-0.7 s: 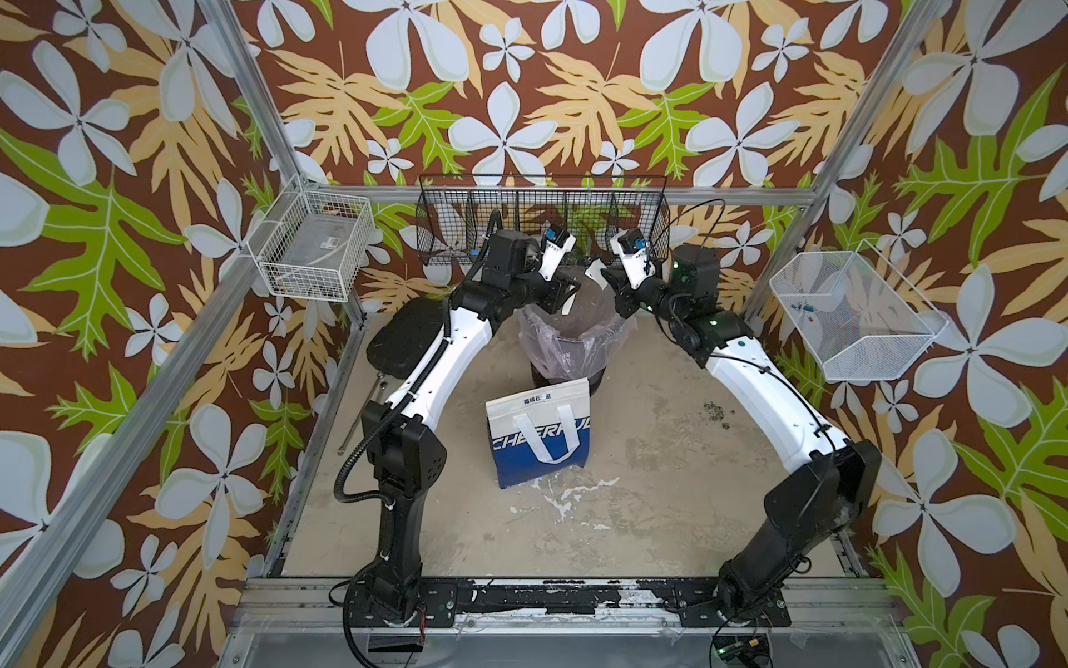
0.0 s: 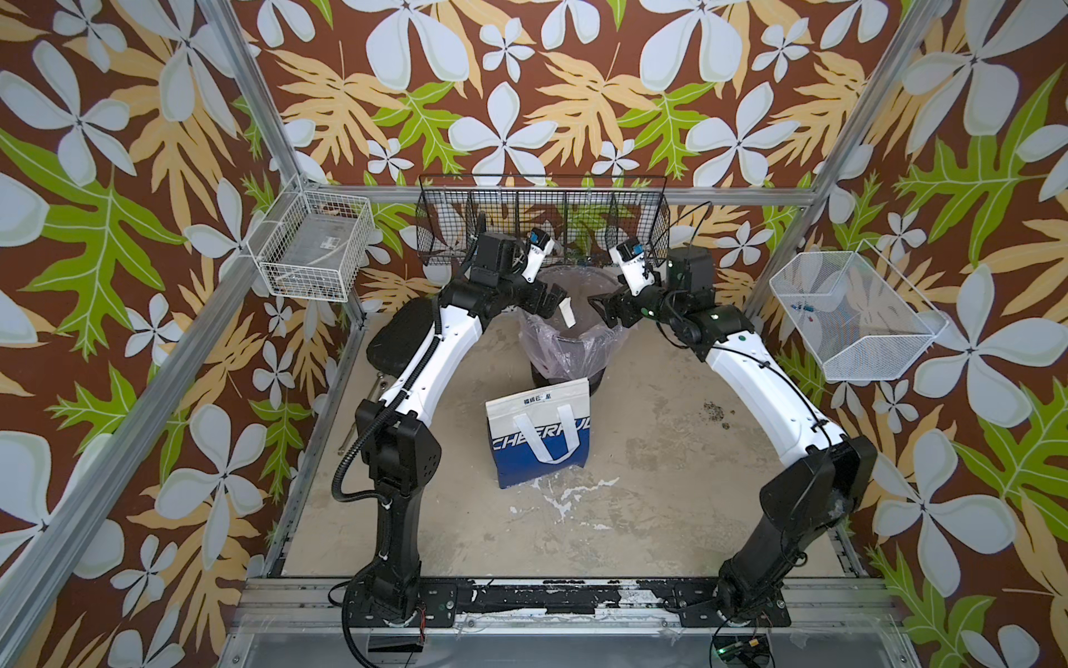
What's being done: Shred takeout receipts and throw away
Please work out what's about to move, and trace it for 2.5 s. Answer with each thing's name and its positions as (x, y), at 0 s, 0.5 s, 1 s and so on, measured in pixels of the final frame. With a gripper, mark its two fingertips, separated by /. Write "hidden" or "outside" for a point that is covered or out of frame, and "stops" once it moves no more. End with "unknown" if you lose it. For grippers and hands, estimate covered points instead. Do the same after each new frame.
robot's left gripper: (532, 275)/(566, 294) (509, 290)/(545, 308) (409, 396)/(451, 389) (396, 404)/(438, 394) stops
robot's right gripper: (588, 299)/(618, 278) (614, 323)/(648, 301) (667, 382)/(707, 386) (687, 376)/(729, 386) (688, 370)/(730, 380) (690, 368)/(733, 377)

